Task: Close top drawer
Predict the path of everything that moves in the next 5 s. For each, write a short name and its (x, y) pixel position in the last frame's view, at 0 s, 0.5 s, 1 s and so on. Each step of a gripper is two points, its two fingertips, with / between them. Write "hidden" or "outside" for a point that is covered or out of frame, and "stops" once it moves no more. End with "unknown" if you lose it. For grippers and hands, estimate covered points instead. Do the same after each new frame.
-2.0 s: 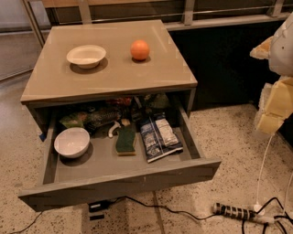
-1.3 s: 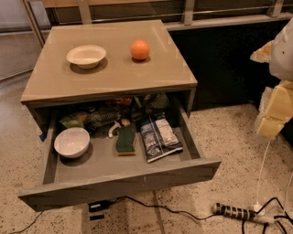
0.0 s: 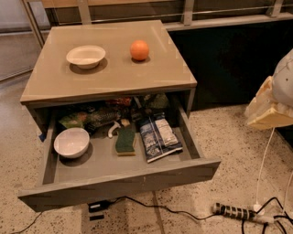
robot gripper: (245, 113)/(247, 124) (239, 136)/(240, 142) (228, 149)/(229, 154) (220, 156)/(221, 161) (216, 160)/(217, 165) (209, 168)/(210, 173) (195, 181)/(196, 186) (186, 190)/(186, 194) (179, 192)/(179, 197) (174, 192)/(173, 197) (172, 191)/(171, 194)

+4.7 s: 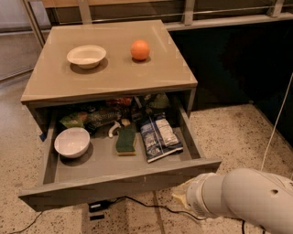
grey top drawer: (119, 146) (119, 146) (119, 146) (119, 146) (119, 146) (119, 146) (119, 142) (119, 138) (118, 131) (117, 122) (116, 116)
robot gripper: (173, 192)/(172, 195) (172, 190)/(171, 194) (168, 188)/(167, 191) (164, 184)/(163, 187) (161, 179)/(159, 182) (160, 178)/(158, 180) (159, 175)/(158, 178) (158, 170)/(157, 173) (155, 160)/(154, 163) (149, 147)/(148, 149) (144, 139)/(142, 141)

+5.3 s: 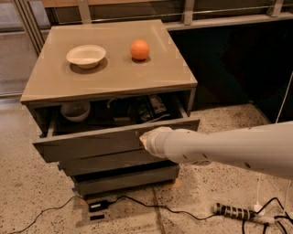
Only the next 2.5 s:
grey top drawer: (116, 113) (116, 112) (115, 109) (115, 108) (115, 105) (115, 103)
robot gripper: (142, 136)/(140, 138) (152, 129)/(133, 144) (165, 120)/(124, 154) (163, 119)/(121, 151) (160, 120)/(117, 148) (159, 118)/(116, 145)

